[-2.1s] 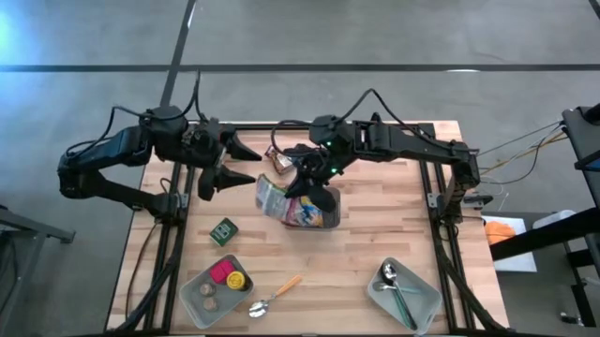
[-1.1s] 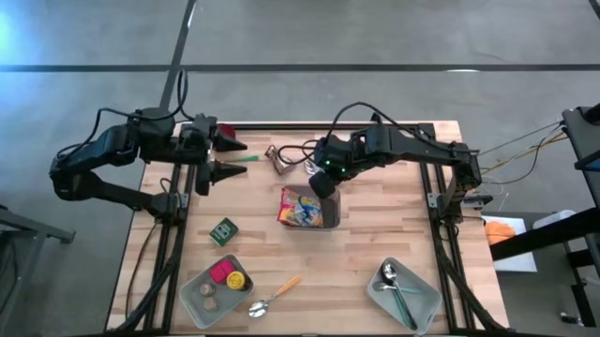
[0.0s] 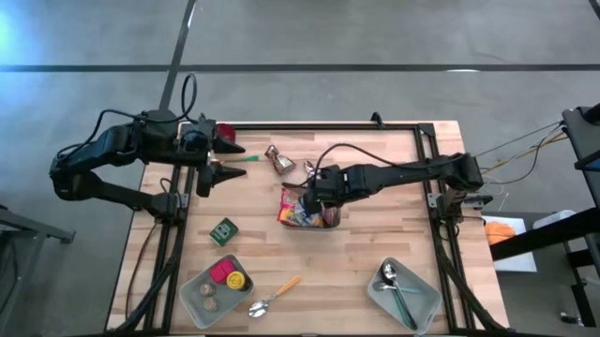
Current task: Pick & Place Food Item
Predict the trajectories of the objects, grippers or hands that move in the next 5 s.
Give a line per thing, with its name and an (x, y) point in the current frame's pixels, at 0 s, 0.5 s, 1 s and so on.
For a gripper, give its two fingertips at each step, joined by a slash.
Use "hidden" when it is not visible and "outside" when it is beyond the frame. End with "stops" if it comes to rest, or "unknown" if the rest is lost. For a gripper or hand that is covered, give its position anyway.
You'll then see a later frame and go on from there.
robot's left gripper: (246, 151)/(246, 172) (245, 152)/(246, 173) (245, 153)/(245, 174) (246, 153)/(247, 174) (252, 154)/(255, 174) (254, 153)/(259, 170) stops
robot's right gripper: (326, 199)/(326, 199) (319, 208)/(319, 208) (315, 214)/(321, 211) (313, 202)/(323, 197) (322, 177)/(332, 170) (310, 172)/(319, 166) (313, 188)/(321, 183) (318, 185)/(324, 181) (324, 180)/(324, 180) (321, 175)/(321, 175) (311, 171)/(311, 170)

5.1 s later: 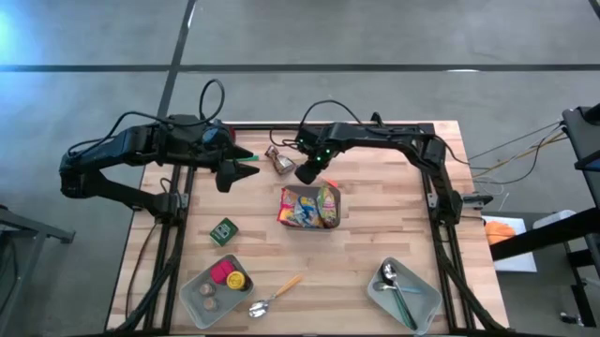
red-handled spoon: (321, 175) (321, 175) (321, 175) (316, 173) (324, 177) (343, 184) (386, 233) (397, 292) hidden hidden hidden
robot's left gripper: (253, 155)/(259, 170) (253, 156)/(259, 171) (253, 157)/(259, 171) (252, 158)/(258, 172) (252, 158)/(258, 172) (250, 159)/(255, 176) (258, 148)/(261, 169) (265, 147)/(267, 169) stops
robot's right gripper: (309, 173)/(310, 172) (306, 172)/(313, 166) (309, 178)/(315, 173) (310, 173)/(310, 173) (313, 168)/(313, 168) (340, 185)/(340, 185) (377, 243)/(378, 243) (393, 291)/(393, 291) (394, 291)/(394, 291) (394, 285)/(394, 285) (392, 288)/(397, 285)

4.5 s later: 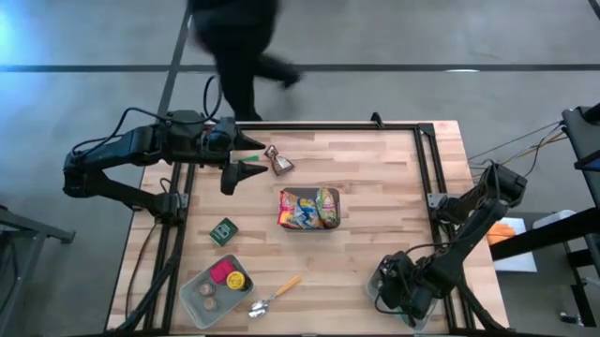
robot's left gripper: (266, 147)/(268, 169) (265, 148)/(267, 169) (271, 144)/(275, 164) (271, 151)/(279, 169) (270, 152)/(278, 170) (262, 140)/(274, 153) (271, 159)/(272, 177) (277, 166)/(276, 184) (277, 167)/(276, 185) (280, 164)/(280, 178) (279, 172)/(278, 173)
robot's right gripper: (394, 285)/(394, 285) (392, 288)/(397, 285) (391, 301)/(404, 293) (390, 266)/(404, 257) (379, 246)/(393, 236) (367, 218)/(380, 207) (359, 179)/(369, 166) (360, 182)/(370, 169) (360, 184)/(369, 171) (360, 186)/(369, 173) (359, 189)/(369, 176)

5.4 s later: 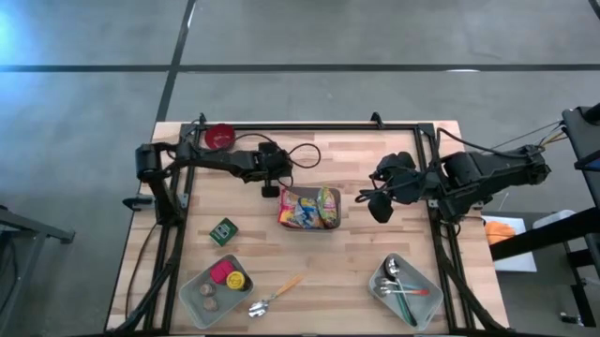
brown foil packet: hidden hidden hidden (260, 181) (248, 226) (233, 253) (220, 270) (216, 280) (213, 289) (209, 293) (202, 298)
robot's left gripper: (277, 168)/(277, 169) (276, 163)/(276, 164) (264, 156)/(264, 156) (253, 171)/(253, 171) (241, 211)/(241, 211) (223, 245)/(223, 245) (201, 268)/(201, 268) (196, 273)/(196, 273) (207, 280)/(207, 280) (205, 290)/(205, 290) (189, 299)/(189, 299)
robot's right gripper: (360, 192)/(368, 178) (359, 192)/(368, 179) (358, 192)/(366, 178) (356, 192)/(364, 177) (349, 191)/(357, 178) (336, 197)/(345, 187) (319, 208)/(328, 200) (302, 219)/(311, 210) (302, 213)/(310, 203) (309, 229)/(315, 216) (313, 243)/(319, 230)

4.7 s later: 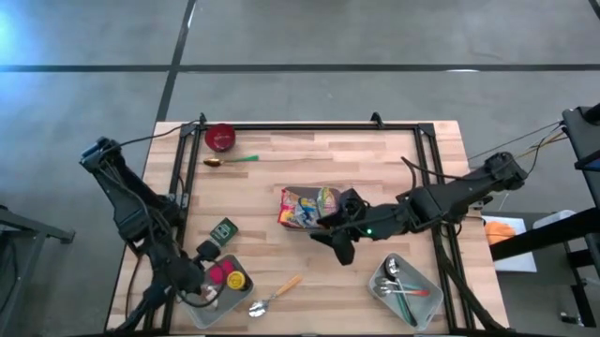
brown foil packet: (207, 295) (199, 300) (190, 303) (189, 303) (192, 300) (194, 297) stops
robot's left gripper: (200, 293)/(200, 294) (185, 303)/(185, 303) (178, 301)/(178, 301) (177, 299)/(177, 299) (181, 297)/(181, 297) (185, 286)/(185, 286) (188, 282)/(188, 282) (191, 277)/(186, 281) (190, 275)/(181, 283) (188, 261)/(186, 272) (205, 240)/(209, 248)
robot's right gripper: (311, 236)/(316, 223) (315, 247)/(320, 234) stops

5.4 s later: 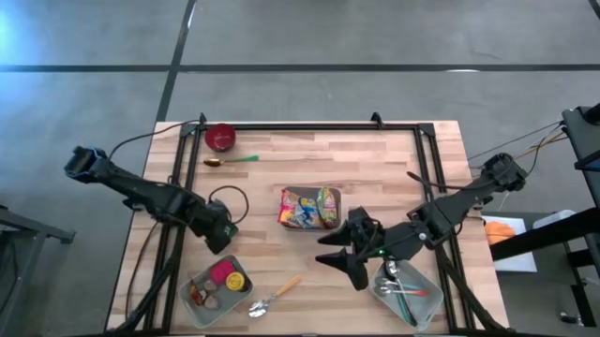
dark green box: (223, 231) (223, 231) (223, 231) hidden hidden hidden (258, 192) (287, 191) (302, 191) stops
robot's left gripper: (213, 234)/(218, 240) (212, 228)/(225, 242) (214, 223)/(227, 239) (214, 229)/(224, 246) (215, 232)/(221, 244) (221, 229)/(227, 241) (258, 187)/(266, 199) (288, 192)/(295, 207) (301, 189)/(308, 204) stops
robot's right gripper: (316, 259)/(318, 243) (320, 266)/(321, 249) (319, 266)/(321, 248) (321, 269)/(321, 252) (322, 272)/(322, 254) (319, 263)/(320, 247) (316, 209)/(322, 206) (309, 191)/(315, 190) (311, 193)/(319, 194) (302, 189)/(312, 187) (303, 190)/(311, 188)

